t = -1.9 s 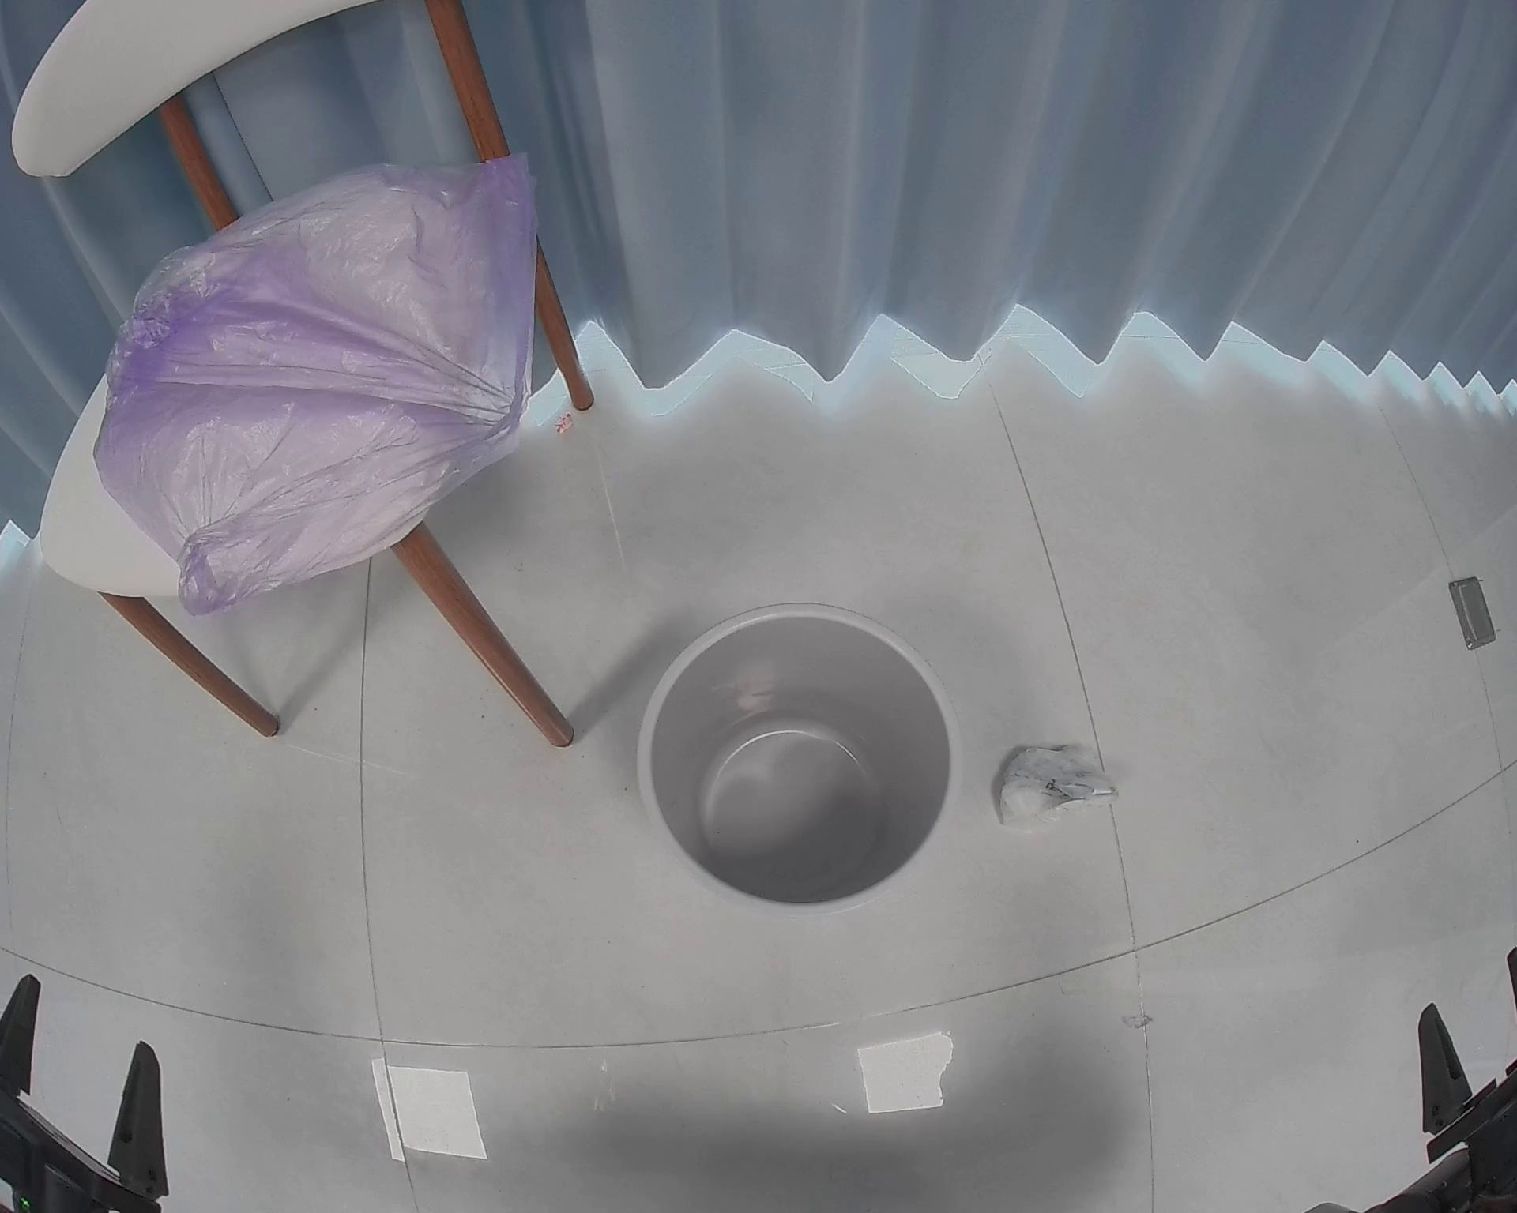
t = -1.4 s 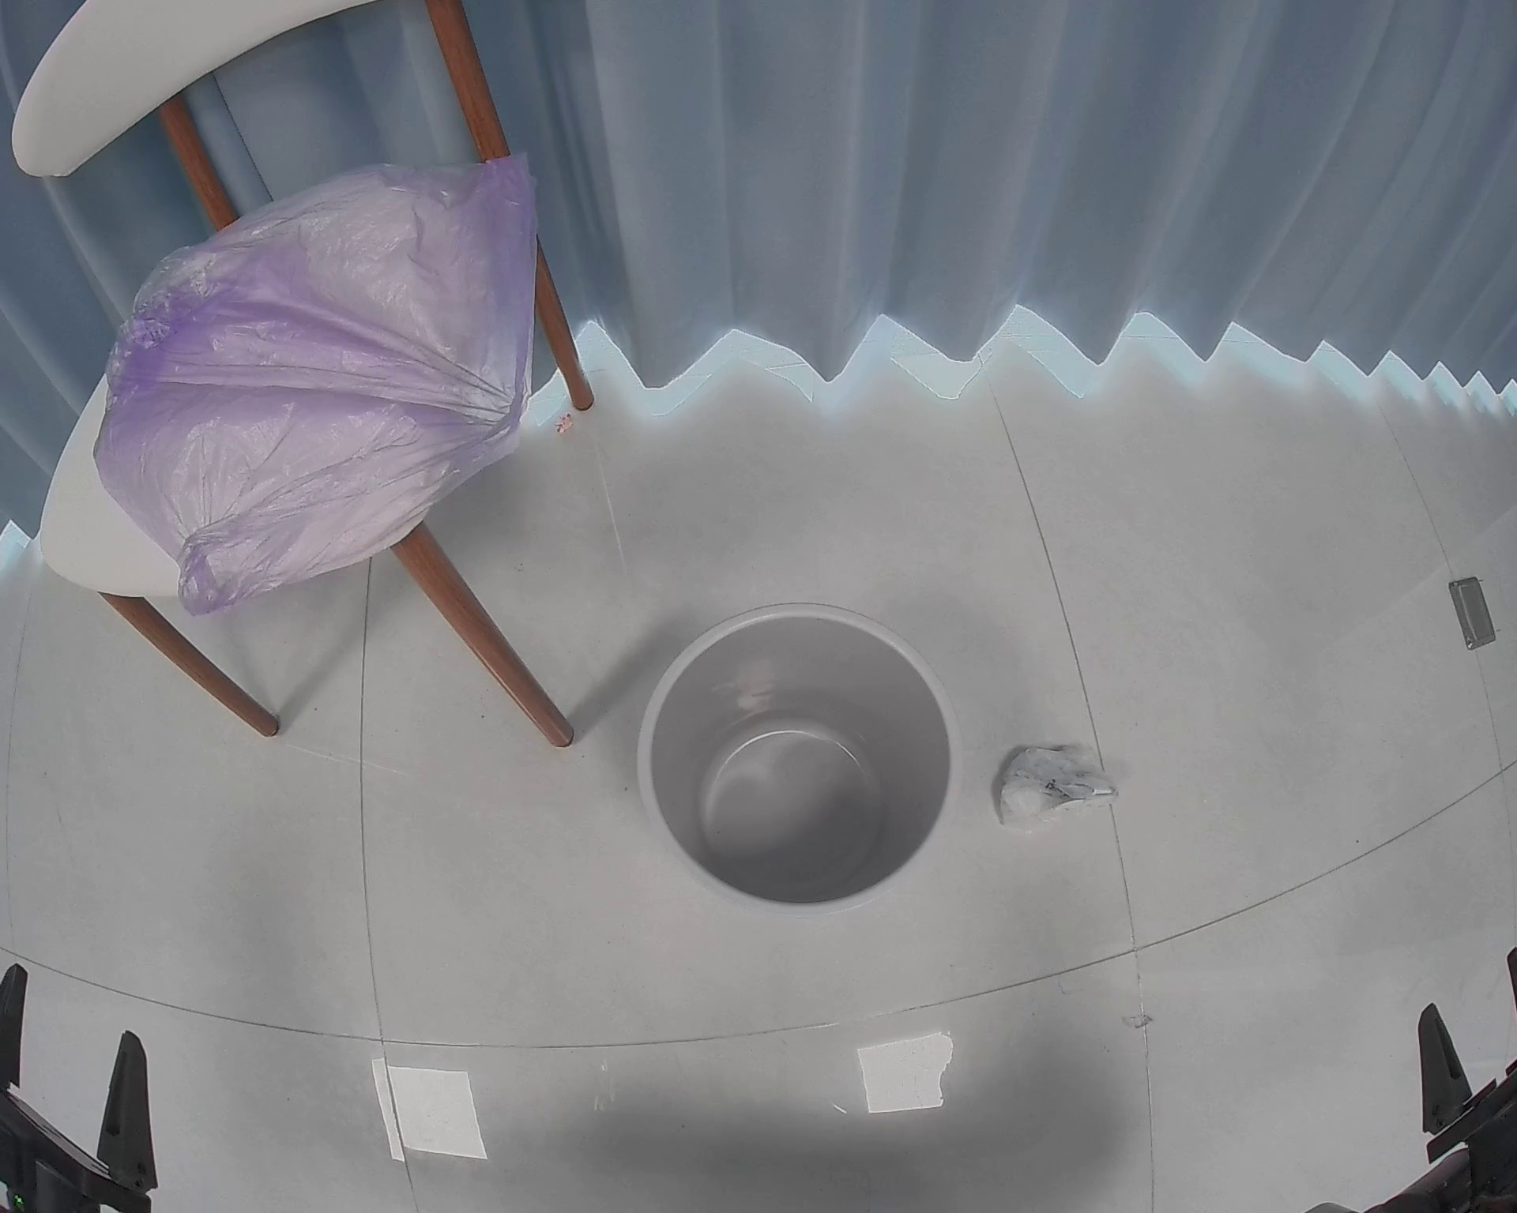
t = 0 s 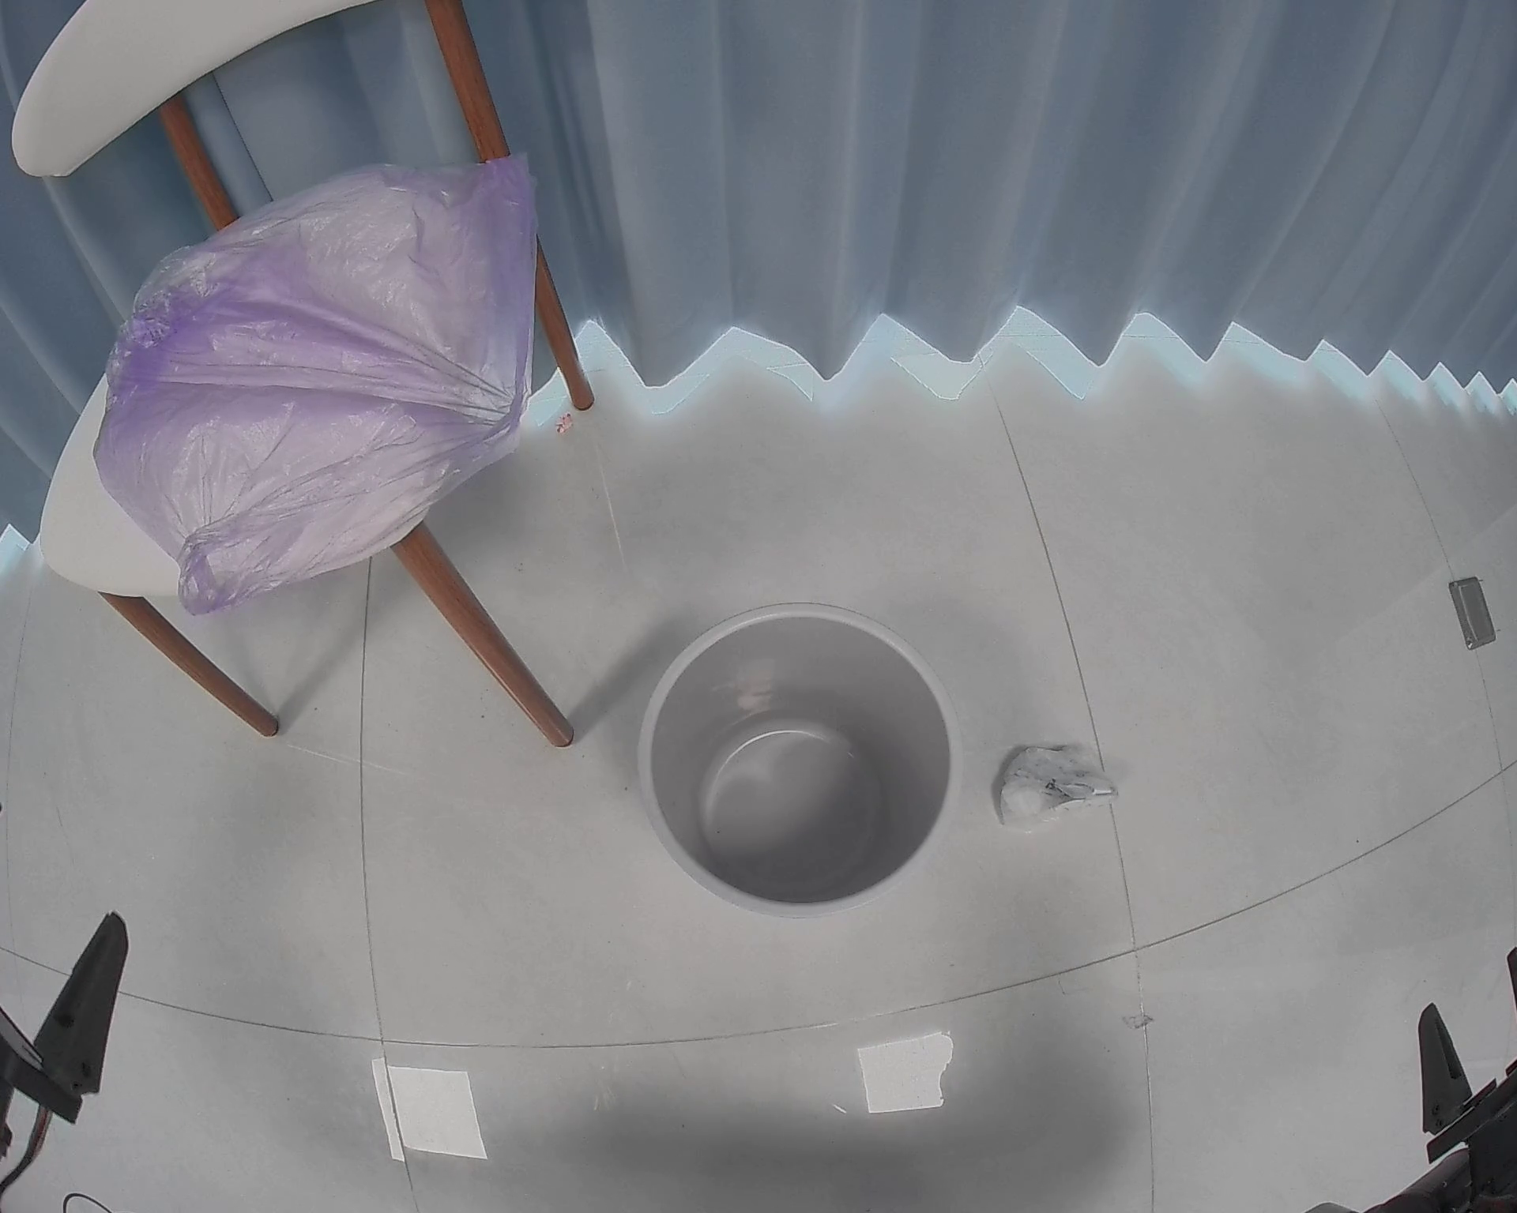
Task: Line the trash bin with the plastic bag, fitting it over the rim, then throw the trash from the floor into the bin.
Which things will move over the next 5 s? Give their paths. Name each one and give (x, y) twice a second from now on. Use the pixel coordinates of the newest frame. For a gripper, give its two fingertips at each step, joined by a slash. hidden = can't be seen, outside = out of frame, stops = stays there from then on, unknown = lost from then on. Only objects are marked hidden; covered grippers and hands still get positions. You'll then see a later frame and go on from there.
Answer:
robot's left gripper: outside/(112, 919) (105, 685)/(215, 827) (248, 624)/(363, 779) (374, 637)/(504, 819) (397, 532)/(540, 690) (413, 368)/(549, 539) (397, 353)/(484, 533) (436, 359)/(514, 524) (453, 366)/(514, 513) (426, 349)/(484, 488) (457, 402)/(460, 409)

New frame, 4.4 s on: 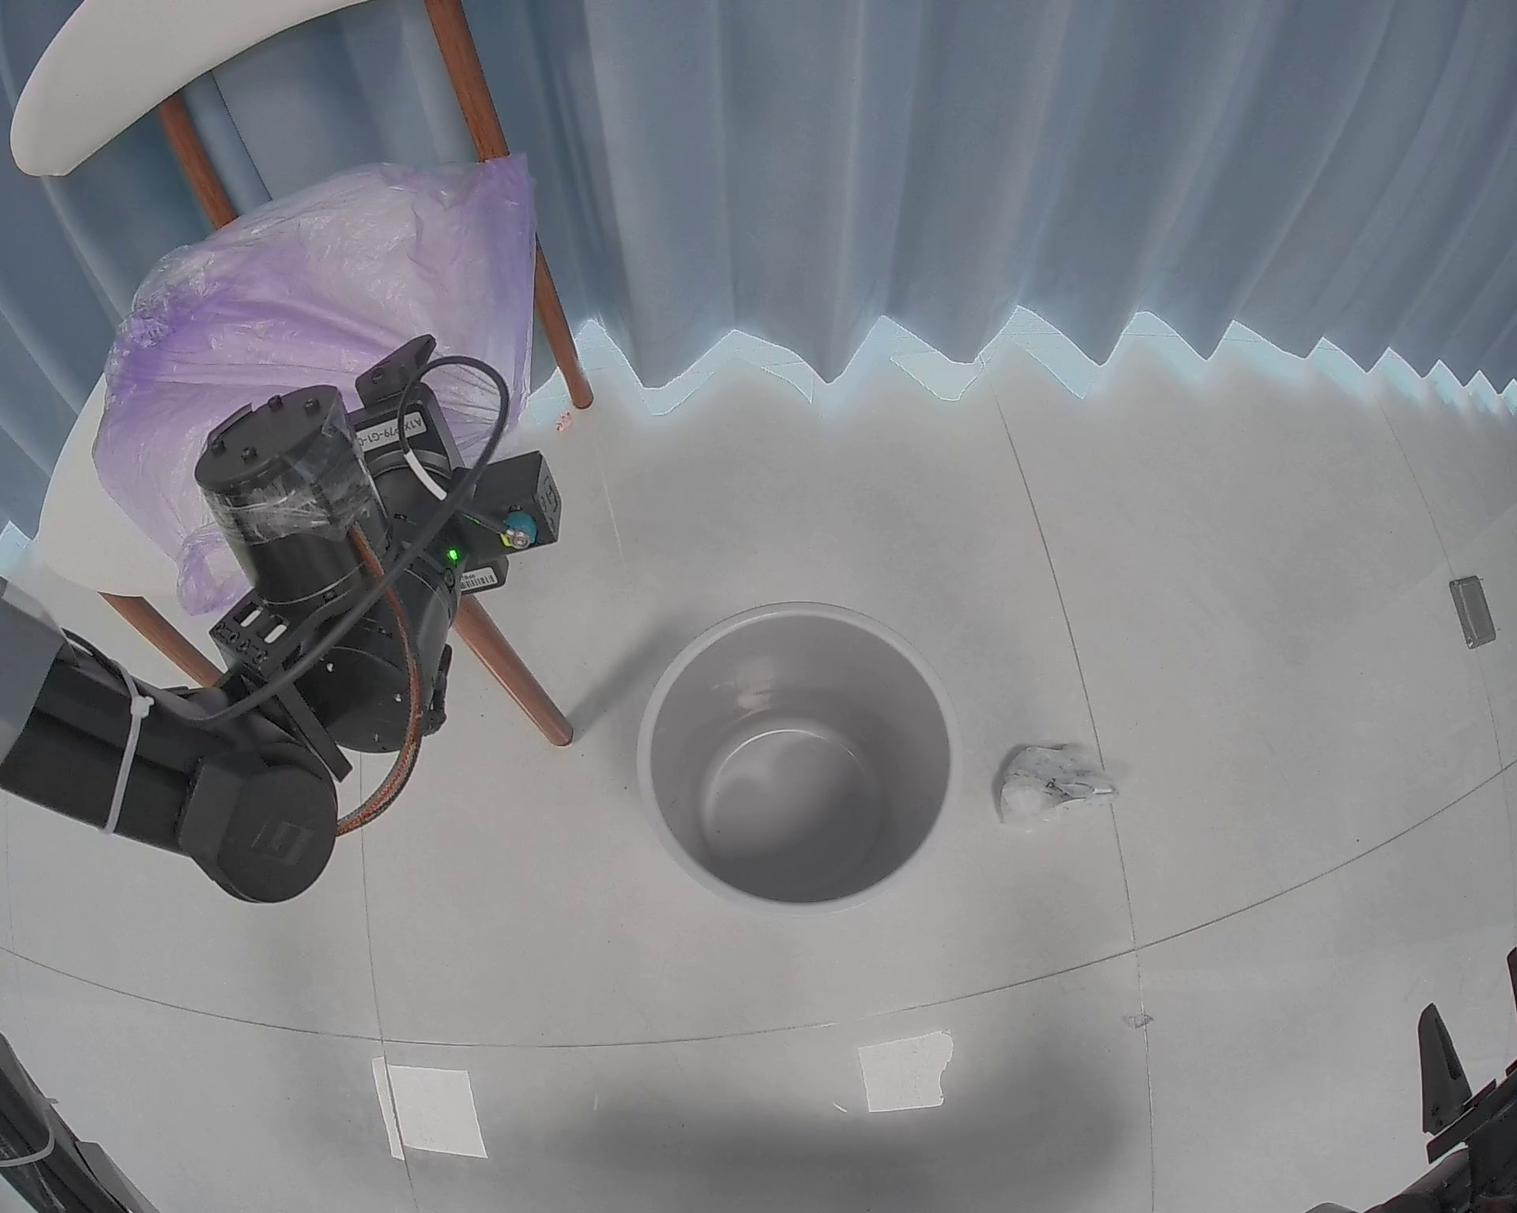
purple plastic bag: (320, 374) (322, 376) (332, 392) (350, 408) (364, 416) (390, 409) (422, 414) (482, 454) (568, 509) (653, 555) (774, 638)
robot's left gripper: (426, 352)/(485, 491) (459, 405)/(463, 414) (459, 477)/(464, 484) (446, 521)/(453, 527) (458, 509)/(465, 511) (421, 433)/(425, 432) (460, 445)/(463, 443) (552, 516)/(555, 517) (682, 657)/(686, 662) (799, 697)/(804, 705) (882, 839)/(886, 855)

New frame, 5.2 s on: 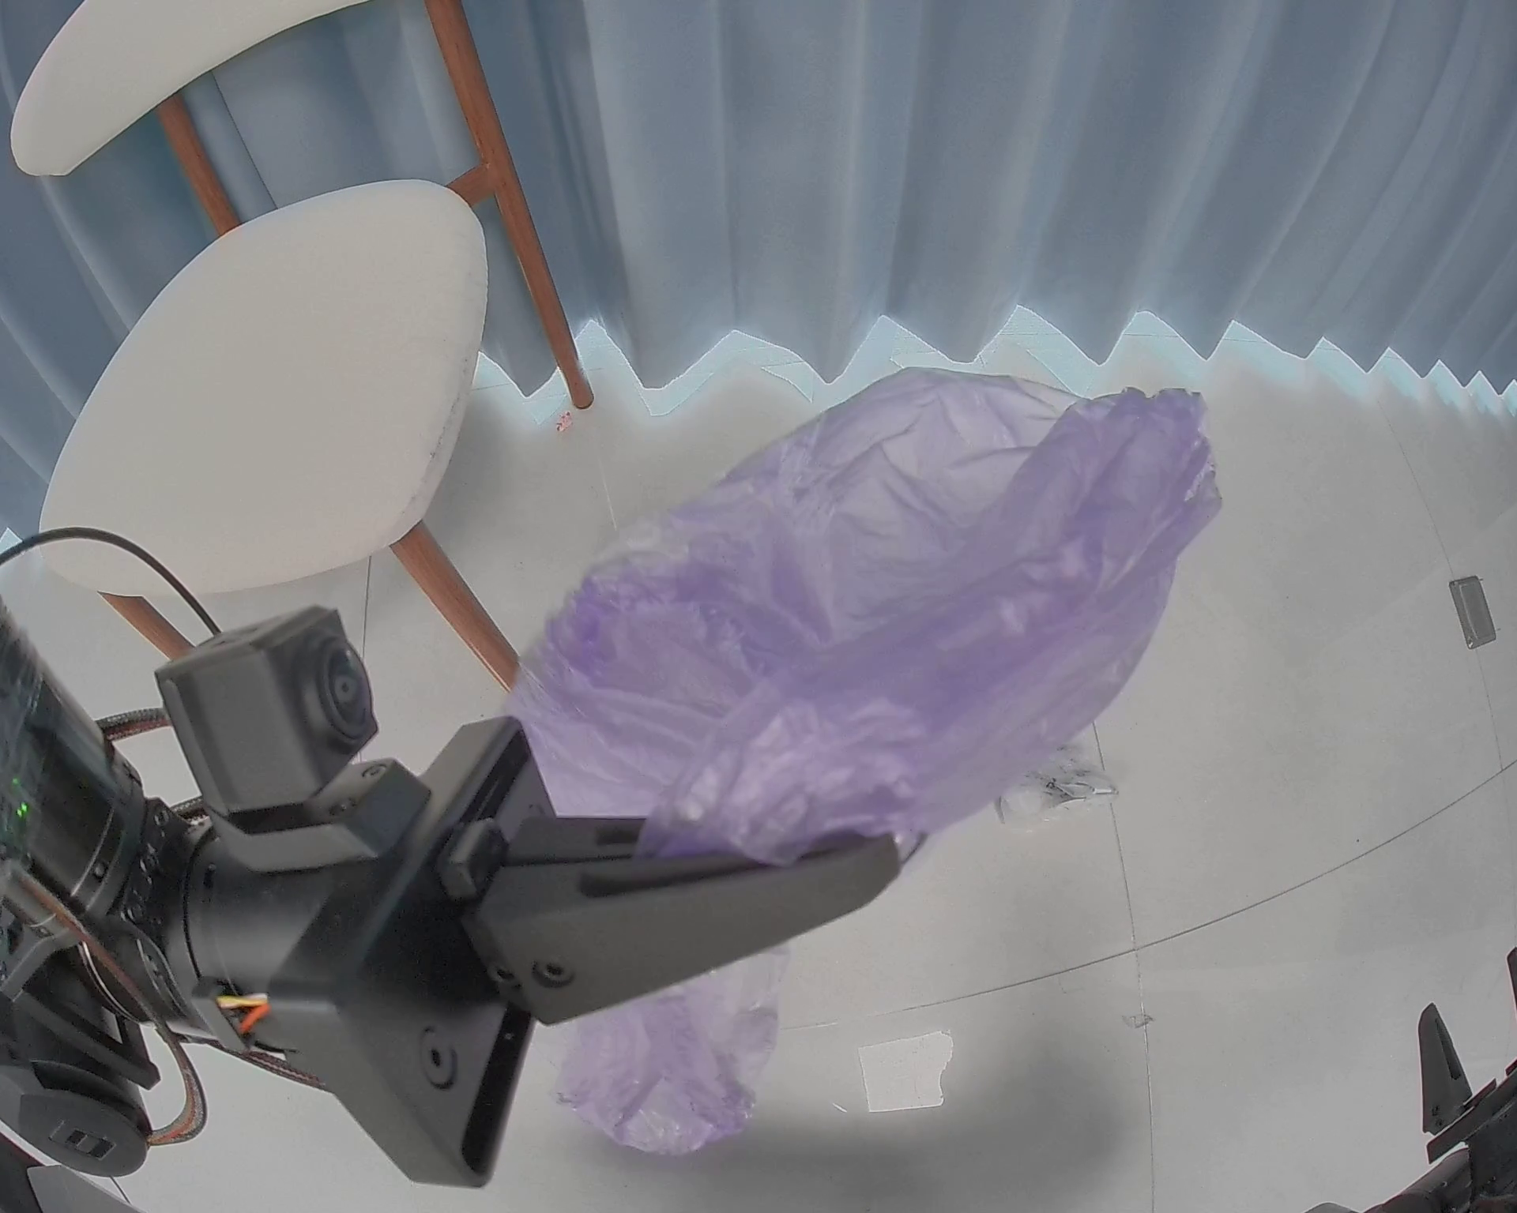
purple plastic bag: (837, 689) (777, 746) (787, 737) (802, 672) (785, 647) (766, 663) (785, 713) (794, 723) (794, 772) (789, 765) (754, 758)
robot's left gripper: (877, 843)/(881, 858) (741, 675)/(744, 680) (783, 672)/(786, 678) (807, 564)/(811, 569) (768, 532)/(771, 535) (744, 536)/(747, 539) (787, 601)/(790, 604) (782, 609)/(786, 612) (790, 649)/(793, 653) (778, 614)/(782, 617) (738, 575)/(743, 577)

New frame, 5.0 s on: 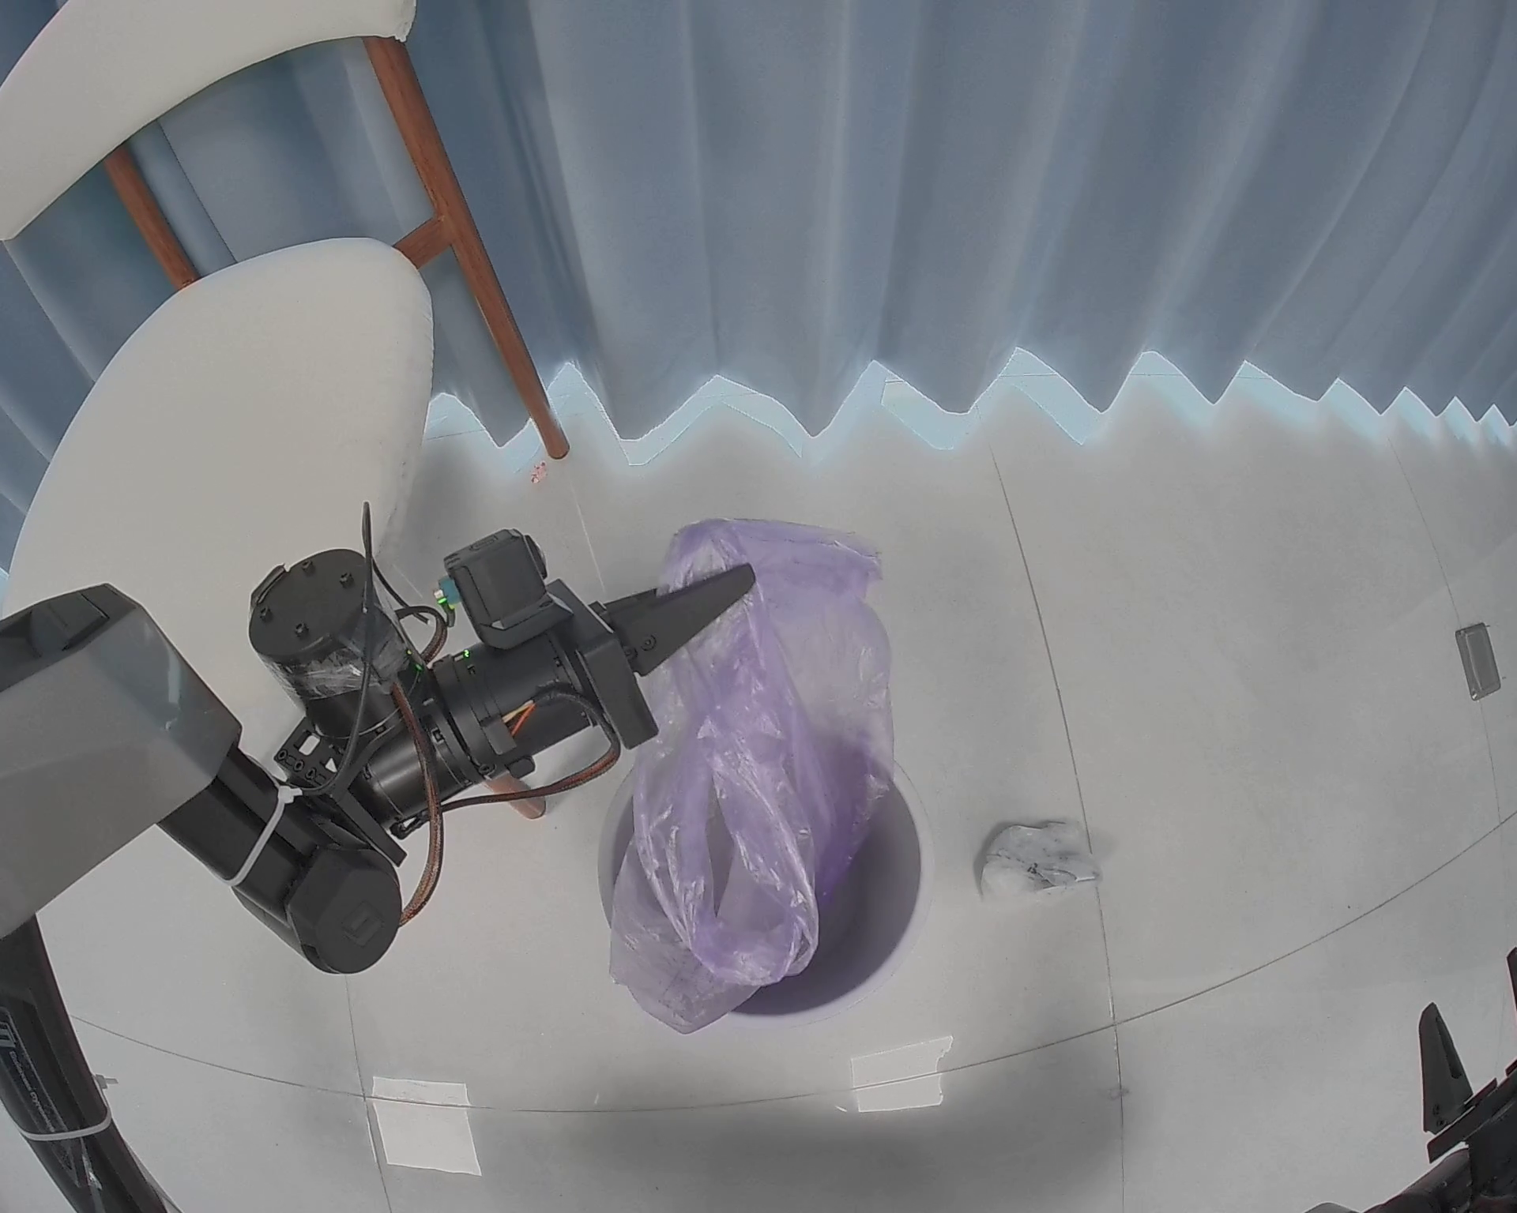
purple plastic bag: (754, 758) (742, 754) (736, 758) (732, 763) (731, 761) (730, 764) (730, 765) (732, 763) (737, 756) (744, 758) (746, 789)
robot's left gripper: (738, 575)/(743, 577) (730, 558)/(734, 560) (719, 600)/(724, 602) (722, 601)/(726, 603) (724, 593)/(728, 596) (732, 604)/(737, 607) (733, 605)/(738, 607) (739, 607)/(744, 610) (739, 617)/(744, 620) (732, 647)/(737, 650) (732, 703)/(737, 707)
robot's right gripper: (1432, 1011)/(1511, 962) outside (1369, 920)/(1396, 910) (1165, 920)/(1210, 901) (878, 1035)/(939, 971) (738, 1098)/(803, 1031) (617, 1110)/(688, 1050) (598, 1030)/(602, 1028) (644, 892)/(650, 891) (674, 867)/(679, 866) (670, 971)/(675, 971)

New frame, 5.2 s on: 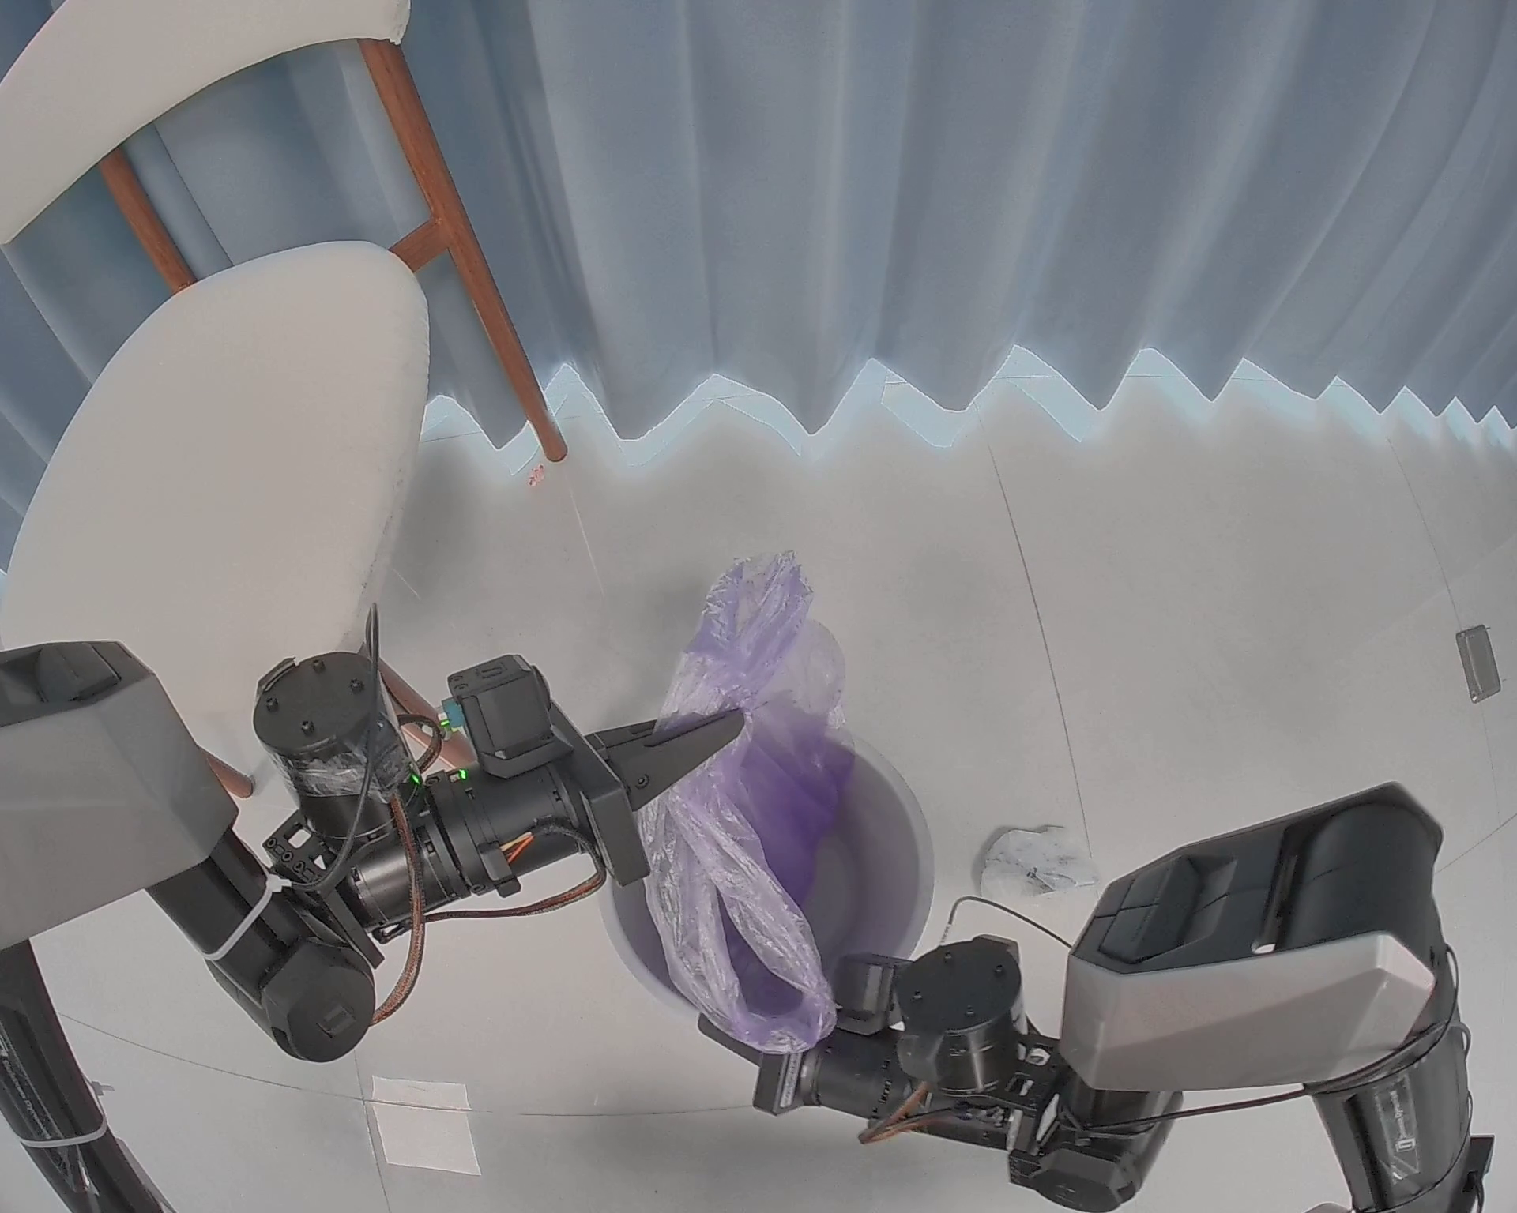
purple plastic bag: (747, 801) (737, 803) (730, 818) (753, 830) (755, 839) (750, 839) (756, 841) (758, 843) stops
robot's left gripper: (729, 717)/(734, 720) (723, 724)/(728, 727) (741, 784)/(746, 788) (778, 858)/(783, 863) (788, 884)/(792, 888) (753, 867)/(758, 870) (763, 931)/(769, 934) (763, 956)/(769, 959) (769, 958)/(775, 961) (767, 948)/(773, 951) (678, 890)/(799, 923)
robot's right gripper: (707, 1021)/(712, 1020) (838, 1129)/(843, 1126) (956, 874)/(961, 873) (919, 732)/(924, 732) (790, 809)/(795, 807) (857, 871)/(864, 869) (807, 869)/(893, 886) (799, 776)/(885, 821) (805, 776)/(873, 811) (838, 788)/(843, 791) (878, 793)/(883, 794)

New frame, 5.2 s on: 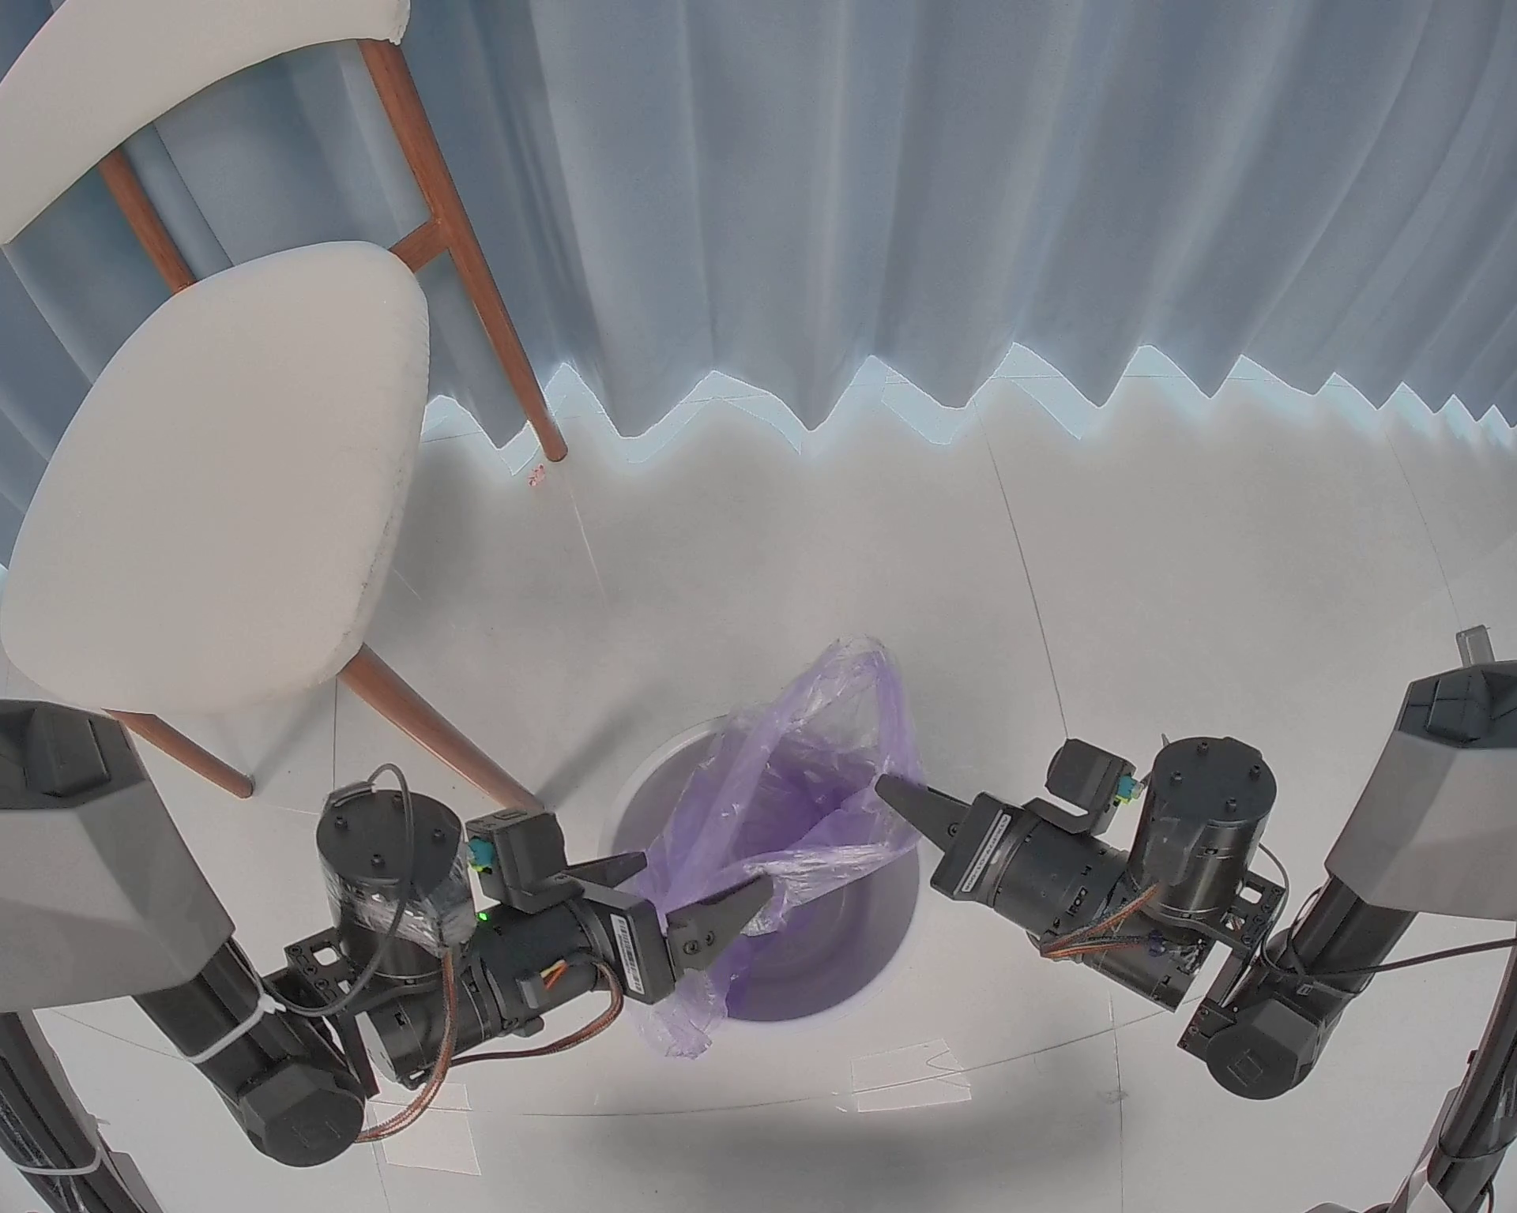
purple plastic bag: (768, 834) (763, 833) (758, 832) (755, 803) (758, 791) (757, 797) (758, 806) (767, 804) (764, 796) (768, 786) (770, 779)
robot's left gripper: (643, 859)/(763, 883) (597, 815)/(708, 823) (620, 814)/(688, 817) (670, 731)/(675, 730) (660, 750)/(665, 748) (657, 753)/(662, 751) (675, 760)/(680, 759) (685, 760)/(690, 759) (674, 756)/(680, 755) (620, 773)/(626, 772) (592, 772)/(598, 770)
robot's right gripper: (888, 790)/(893, 792) (903, 805)/(907, 806) (910, 794)/(915, 795) (919, 671)/(922, 674) (930, 580)/(933, 584) (935, 610)/(964, 647) (911, 735)/(973, 784) (791, 799)/(874, 833) (893, 782)/(897, 785) (1000, 686)/(1003, 689) (968, 722)/(971, 725)

